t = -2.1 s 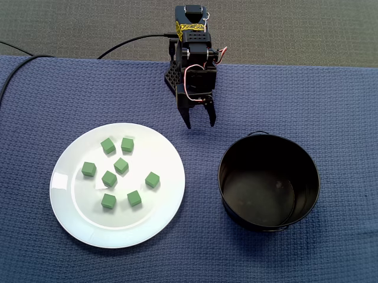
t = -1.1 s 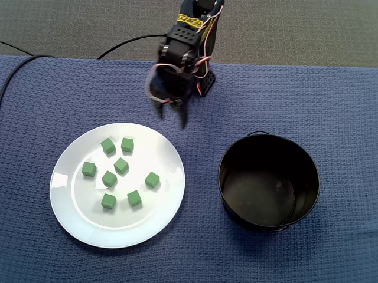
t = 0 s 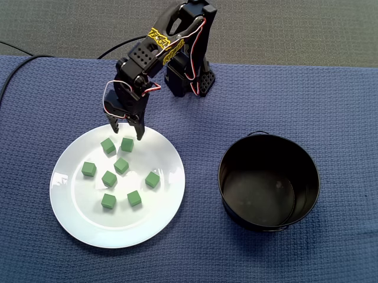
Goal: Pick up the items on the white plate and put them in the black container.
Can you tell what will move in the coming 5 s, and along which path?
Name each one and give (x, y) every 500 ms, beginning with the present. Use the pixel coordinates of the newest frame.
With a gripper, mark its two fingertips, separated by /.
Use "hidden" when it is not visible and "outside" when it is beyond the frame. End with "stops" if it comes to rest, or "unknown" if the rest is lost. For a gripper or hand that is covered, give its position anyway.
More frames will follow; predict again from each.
green cube: (128, 144) (128, 144) (128, 144) (126, 144) (146, 132) (181, 111) (256, 143) (258, 165) (256, 175) stops
gripper: (115, 134)/(127, 140) (114, 139)/(126, 145) (114, 144)/(127, 151) (118, 146)/(120, 146) (102, 147)/(103, 149) (176, 117)/(178, 117) (249, 145)/(251, 146) (252, 165)/(254, 166) (241, 154)/(262, 161) (151, 140)/(164, 153) (142, 163)/(158, 175)

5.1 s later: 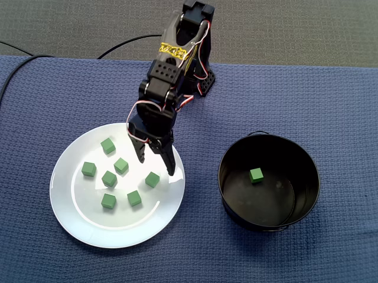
green cube: (152, 180) (152, 180) (152, 180) (151, 174) (149, 167) (147, 160) (201, 151) (254, 155) (273, 174) (285, 180) (285, 180)
gripper: (141, 164)/(158, 176) (139, 172)/(156, 184) (138, 176)/(155, 186) (137, 178)/(149, 185) (138, 177)/(139, 178) (142, 163)/(143, 165) (245, 132)/(247, 132) (249, 160)/(251, 160) (243, 160)/(260, 164) (142, 142)/(161, 152) (96, 114)/(104, 126)

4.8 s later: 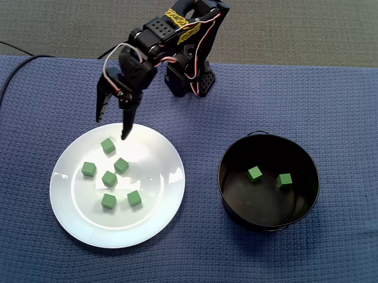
green cube: (108, 146) (108, 146) (108, 146) (108, 146) (107, 145) (99, 142) (131, 148) (193, 163) (255, 178) (282, 190) (285, 195)
gripper: (96, 124)/(109, 136) (94, 115)/(99, 127) (95, 129)/(100, 142) (94, 139)/(100, 152) (99, 141)/(105, 152) (100, 141)/(101, 142) (81, 127)/(82, 128) (195, 134)/(197, 134) (275, 186)/(277, 186) (267, 186)/(279, 190) (237, 157)/(264, 160)

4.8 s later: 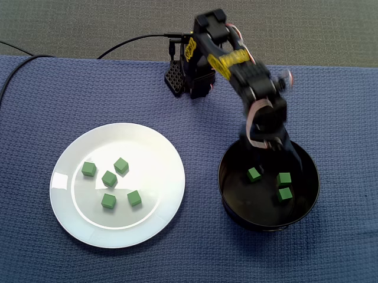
green cube: (121, 166) (121, 166) (121, 166) (121, 166) (121, 166) (121, 166) (117, 163) (100, 155) (147, 159) (210, 166) (274, 173)
gripper: (262, 176)/(286, 181) (142, 153)/(160, 165) (106, 157)/(116, 174) (105, 155)/(117, 172) (105, 159)/(117, 174) (109, 158)/(119, 170) (108, 161)/(113, 167) (97, 160)/(98, 161) (165, 116)/(167, 117) (281, 138)/(284, 137) (267, 178)/(270, 178)

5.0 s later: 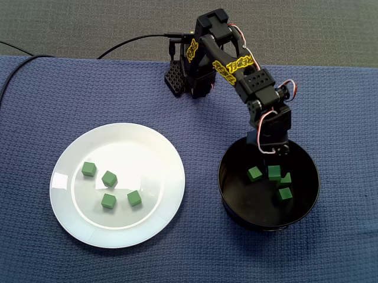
green cube: (109, 179) (109, 179) (109, 179) (109, 179) (109, 179) (109, 179) (112, 175) (107, 169) (110, 127) (279, 135) (275, 167)
gripper: (267, 178)/(270, 178) (239, 166)/(260, 172) (129, 137)/(118, 152) (126, 162)/(108, 182) (126, 158)/(111, 178) (122, 161)/(111, 176) (120, 165)/(116, 170) (115, 163)/(114, 164) (109, 128)/(109, 129) (269, 140)/(272, 139) (269, 172)/(273, 170)

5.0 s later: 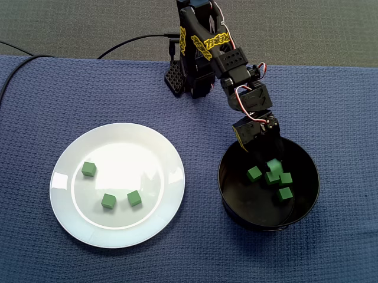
green cube: (275, 167) (262, 184) (249, 201) (241, 211) stops
green cube: (89, 169) (89, 169) (89, 169) (89, 169) (89, 169) (89, 169) (89, 169) (89, 169) (83, 169) (81, 162) (102, 142)
gripper: (269, 172)/(273, 170) (244, 176)/(263, 172) (107, 144)/(123, 153) (80, 143)/(92, 153) (76, 149)/(88, 158) (73, 164)/(87, 172) (79, 167)/(93, 174) (77, 170)/(90, 178) (74, 171)/(79, 173) (73, 170)/(74, 171) (84, 146)/(85, 147)

